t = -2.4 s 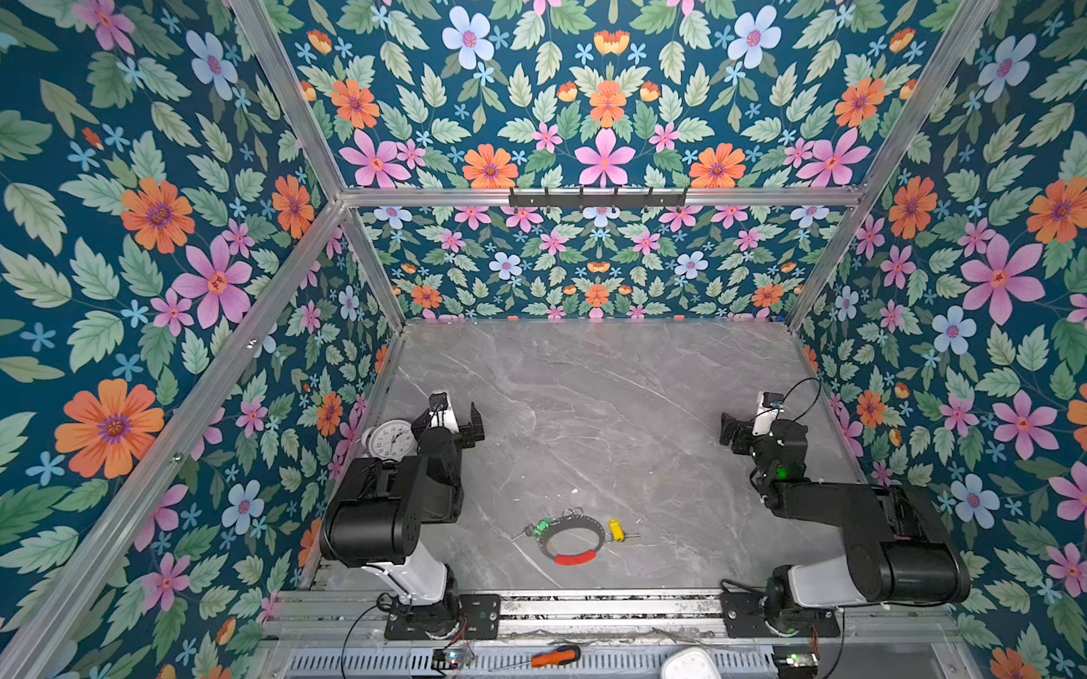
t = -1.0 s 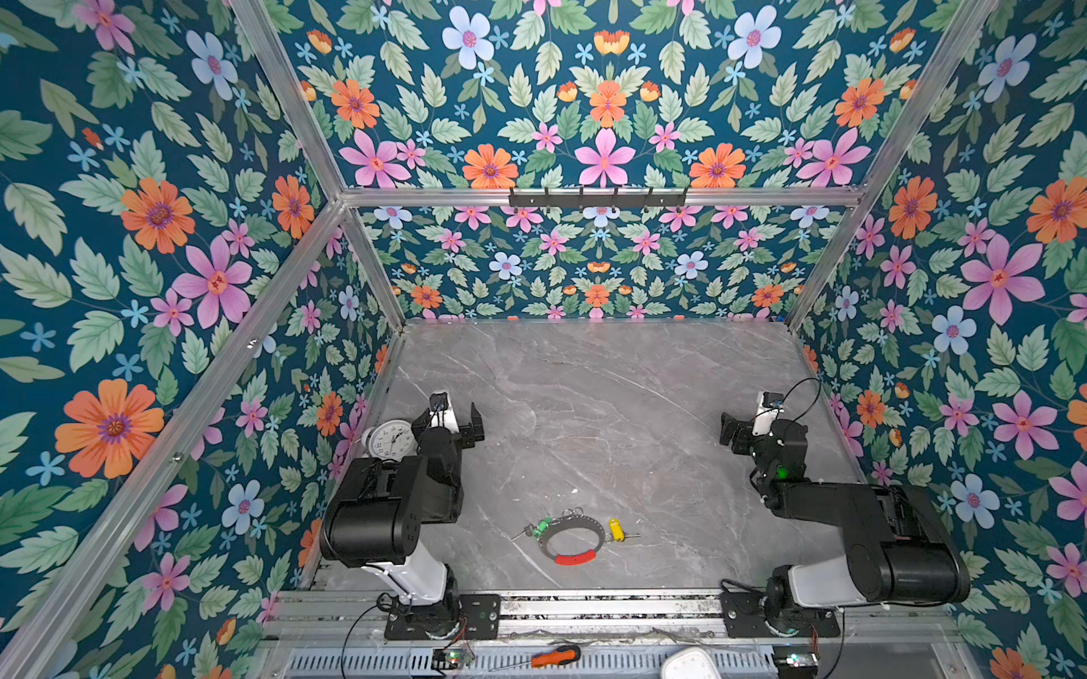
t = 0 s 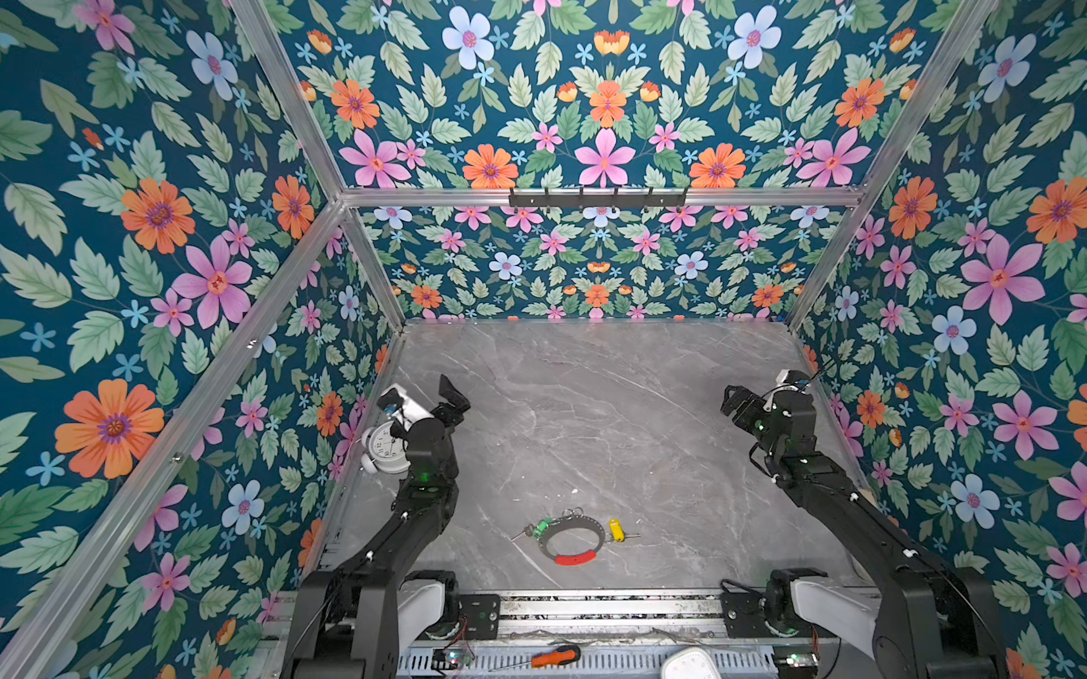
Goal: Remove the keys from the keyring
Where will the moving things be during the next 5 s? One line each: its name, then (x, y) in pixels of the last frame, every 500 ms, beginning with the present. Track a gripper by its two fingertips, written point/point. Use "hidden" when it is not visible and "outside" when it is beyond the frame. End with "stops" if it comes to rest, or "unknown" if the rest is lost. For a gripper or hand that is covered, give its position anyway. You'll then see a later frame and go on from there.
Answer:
large metal keyring with red handle: (572, 538) (572, 538) (572, 538) (572, 538) (571, 538) (570, 538) (578, 536) (593, 532) (609, 528) stops
green-capped key: (537, 528) (537, 528) (537, 528) (537, 528) (535, 529) (532, 531) (539, 531) (552, 530) (565, 528) stops
yellow-capped key: (620, 531) (620, 531) hidden hidden hidden hidden hidden hidden (666, 531) stops
robot's left gripper: (407, 403)/(442, 377) (445, 408)/(466, 384) (509, 431)/(529, 420) (516, 436)/(535, 426) (521, 436)/(540, 428) (537, 440)/(557, 435) (546, 435)/(568, 436) (571, 445)/(588, 451) (584, 452)/(603, 464) (541, 430)/(570, 439) (532, 435)/(562, 442)
robot's right gripper: (728, 389)/(762, 409) (635, 455)/(665, 455) (608, 532)/(622, 519) (614, 549)/(625, 534) (612, 542)/(616, 537) (610, 535)/(610, 535) (617, 519)/(617, 518) (630, 489)/(631, 488) (631, 479)/(638, 475) (602, 519)/(622, 504) (582, 536)/(594, 523)

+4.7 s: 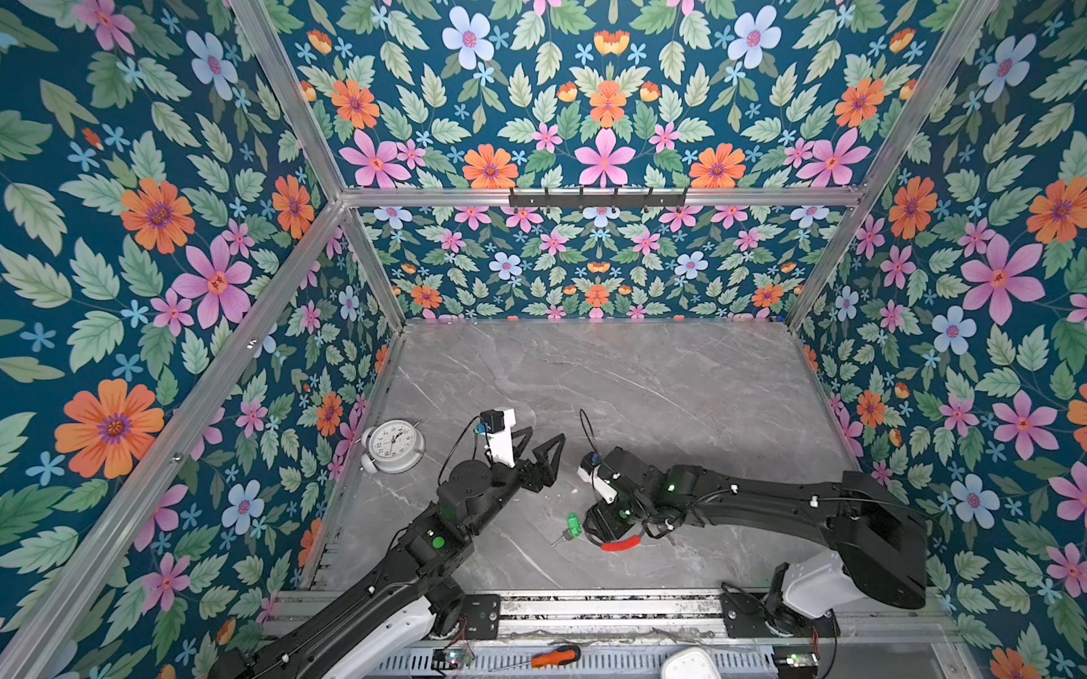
large metal keyring with red handle: (615, 526) (615, 526) (615, 524) (614, 507) (588, 473) (598, 480) (588, 478) (591, 477) (598, 477) (595, 440) (593, 429)
green-capped key: (571, 528) (571, 528) (571, 526) (587, 508) (597, 457) (601, 460) (600, 461) (603, 458) hidden hidden hidden
yellow-capped key: (666, 531) (664, 531) (664, 531) hidden hidden (606, 506) hidden hidden hidden (610, 492) (615, 476)
robot's left gripper: (534, 430)/(564, 437) (531, 436)/(562, 443) (531, 437)/(562, 444) (541, 440)/(571, 449) (567, 450)/(590, 463) (572, 450)/(594, 467) (584, 454)/(600, 470) (590, 458)/(598, 466) (594, 459)/(595, 460) (587, 428)/(588, 429) (579, 413)/(580, 413)
robot's right gripper: (587, 527)/(607, 511) (580, 536)/(590, 523) (582, 530)/(584, 528) (591, 489)/(591, 488) (603, 444)/(603, 444) (605, 443)/(606, 443) (602, 447)/(603, 446) (602, 447)/(602, 447) (597, 449)/(607, 444) (615, 457)/(635, 445) (618, 479)/(636, 461)

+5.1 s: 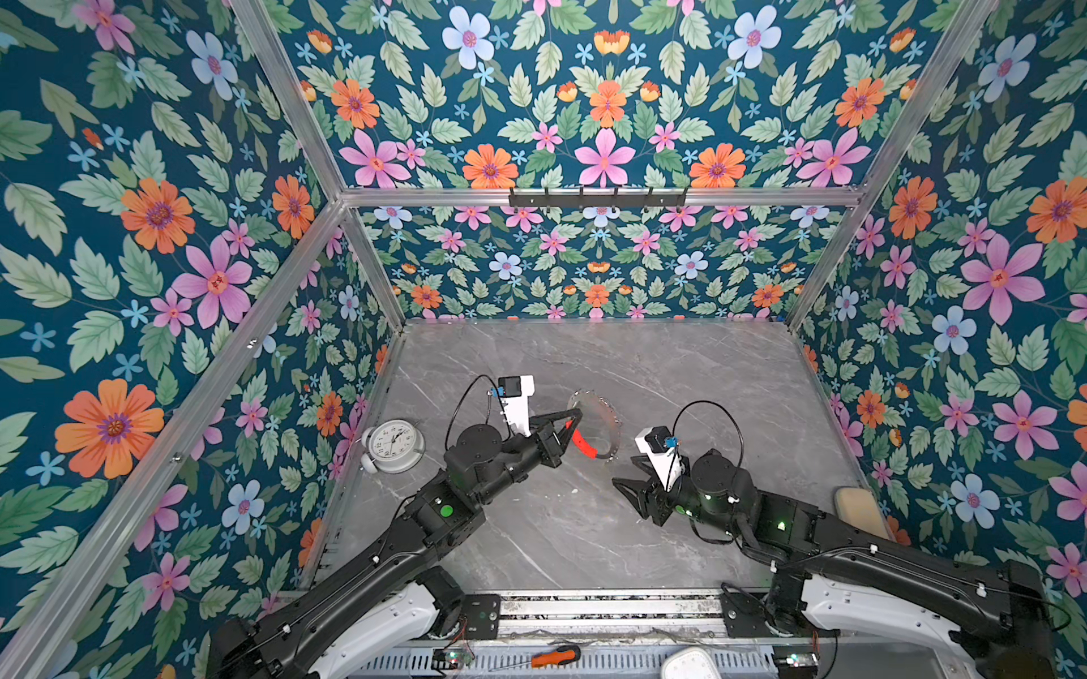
large metal keyring with red handle: (593, 426) (597, 427) (598, 428) (598, 428) (596, 427) (592, 428) (596, 440) (615, 472) (625, 505) (618, 518) (607, 517)
green-capped key: hidden hidden hidden hidden hidden hidden (572, 485) (601, 496) (641, 528) (632, 552) (603, 545)
yellow-capped key: (617, 472) (619, 466) (621, 470) (622, 477) (622, 472) (620, 459) (624, 453) (627, 465) (620, 485) (614, 494) (612, 497)
robot's left gripper: (581, 413)/(582, 414) (586, 415)/(587, 415) (585, 416)/(586, 416) (585, 416)/(585, 416) (582, 413)/(583, 414) (576, 416)/(585, 416) (572, 439)/(591, 440) (552, 453)/(574, 460) (594, 453)/(604, 473) (608, 475)/(609, 491) (611, 478)/(612, 484)
robot's right gripper: (614, 482)/(632, 462) (614, 476)/(625, 462) (616, 470)/(623, 461) (618, 466)/(619, 466) (620, 466)/(620, 465) (620, 460)/(621, 459) (628, 442)/(629, 442) (631, 457)/(632, 457) (621, 478)/(622, 477) (618, 485)/(618, 484) (616, 488)/(616, 487)

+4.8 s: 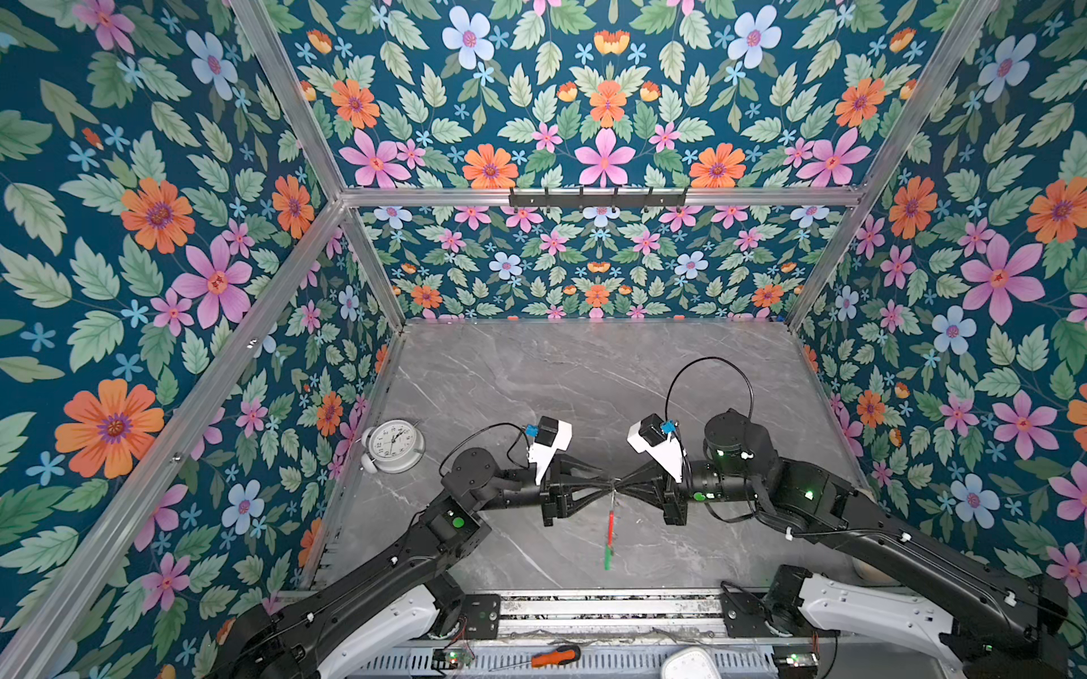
large metal keyring with red handle: (611, 519) (601, 513) (618, 508) (617, 477) (595, 464) (601, 463) (610, 487) (598, 482) (615, 484) (609, 492) (614, 503)
green-capped key: (608, 558) (596, 525) (630, 533) (620, 508) (585, 491) (577, 486) (620, 521) (584, 497) (605, 497) (599, 511) (606, 523)
yellow-capped key: (613, 496) (610, 499) (615, 492) (611, 453) (604, 442) (600, 449) (611, 465) (605, 469) (605, 474) (617, 470) (619, 465)
robot's left gripper: (610, 476)/(611, 487) (613, 479)/(614, 485) (616, 475)/(616, 476) (604, 435)/(604, 435) (596, 422)/(596, 422) (596, 430)/(597, 430) (603, 446)/(604, 447) (605, 451)/(605, 451) (604, 452)/(604, 452) (607, 460)/(607, 460) (609, 468)/(609, 468)
robot's right gripper: (617, 487)/(617, 486) (616, 486)/(616, 485) (617, 480)/(617, 479) (643, 457)/(653, 439) (644, 450)/(657, 434) (636, 452)/(648, 435) (622, 465)/(628, 450) (608, 479)/(613, 464) (612, 472)/(613, 471) (626, 469)/(627, 468) (628, 462)/(628, 460)

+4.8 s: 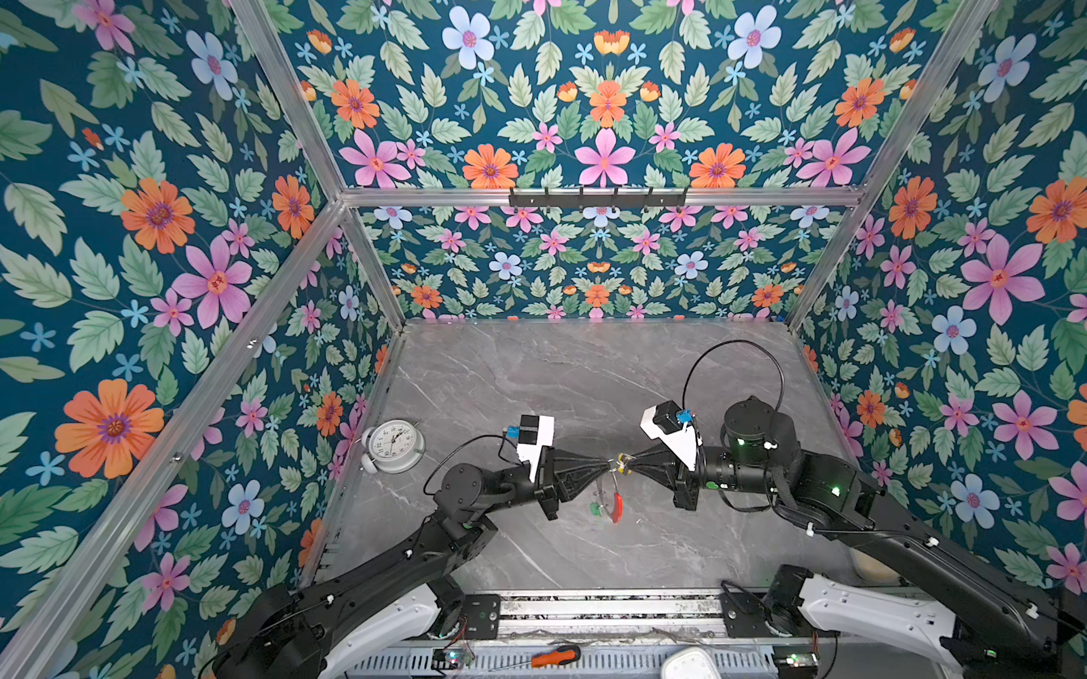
large metal keyring with red handle: (610, 496) (620, 514) (618, 509) (616, 504) (613, 499) (610, 500) (610, 498) (603, 501) (608, 496) (624, 495) (631, 503)
green-capped key: (596, 508) (622, 545) (617, 535) (612, 525) (607, 517) (603, 526) (605, 523) (599, 515) (604, 495) (624, 503) (631, 531)
yellow-capped key: (620, 463) (618, 467) (616, 471) (613, 475) (612, 477) (610, 477) (608, 479) (608, 480) (616, 481) (628, 482) (632, 481)
robot's left gripper: (608, 465)/(608, 465) (611, 474)/(611, 475) (608, 476)/(608, 476) (607, 467)/(607, 468) (607, 463)/(607, 464) (605, 462)/(605, 463) (604, 464)/(604, 464) (605, 463)/(605, 463) (600, 444)/(602, 467) (620, 441)/(622, 457) (628, 455)/(630, 462)

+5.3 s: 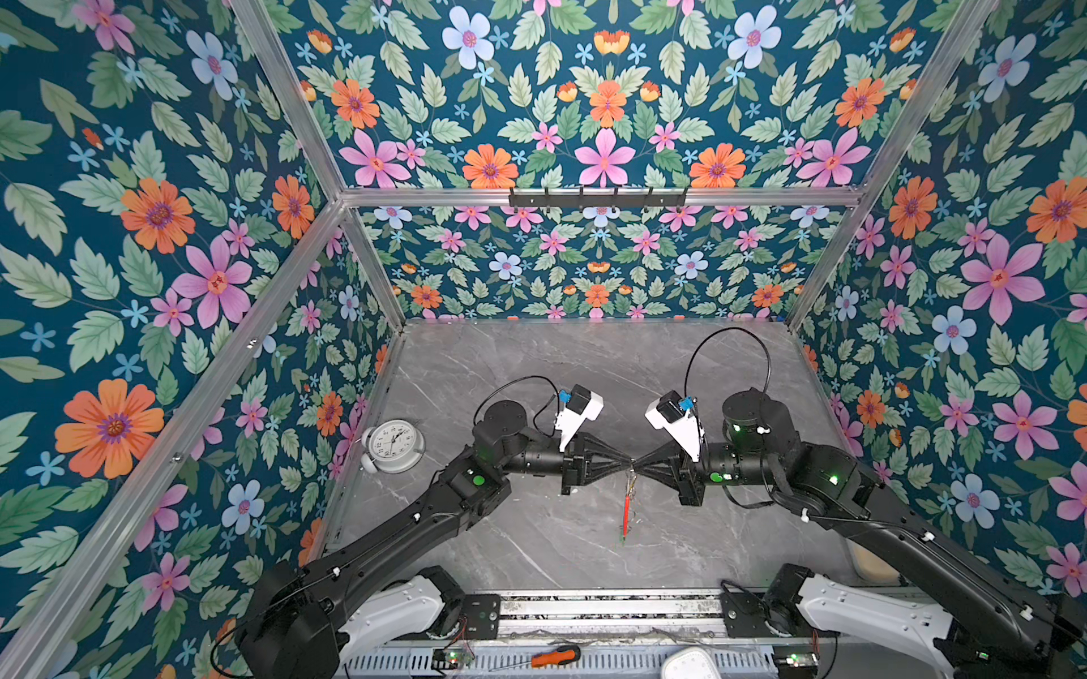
green-capped key: (623, 535) (610, 509) (624, 525) (615, 533) (605, 508) (605, 542) (609, 544) (625, 508) (615, 545) (621, 519) (623, 506)
robot's left gripper: (632, 463)/(632, 465) (631, 464)/(631, 466) (627, 462)/(627, 463) (616, 462)/(616, 462) (615, 456)/(615, 456) (615, 456)/(615, 456) (614, 449)/(614, 461) (620, 444)/(622, 457) (627, 465)/(627, 469) stops
robot's right gripper: (635, 467)/(635, 466) (631, 465)/(632, 464) (629, 464)/(636, 449) (628, 453)/(635, 434) (621, 463)/(622, 446) (620, 465)/(620, 459) (624, 463)/(624, 463) (634, 468)/(634, 467) stops

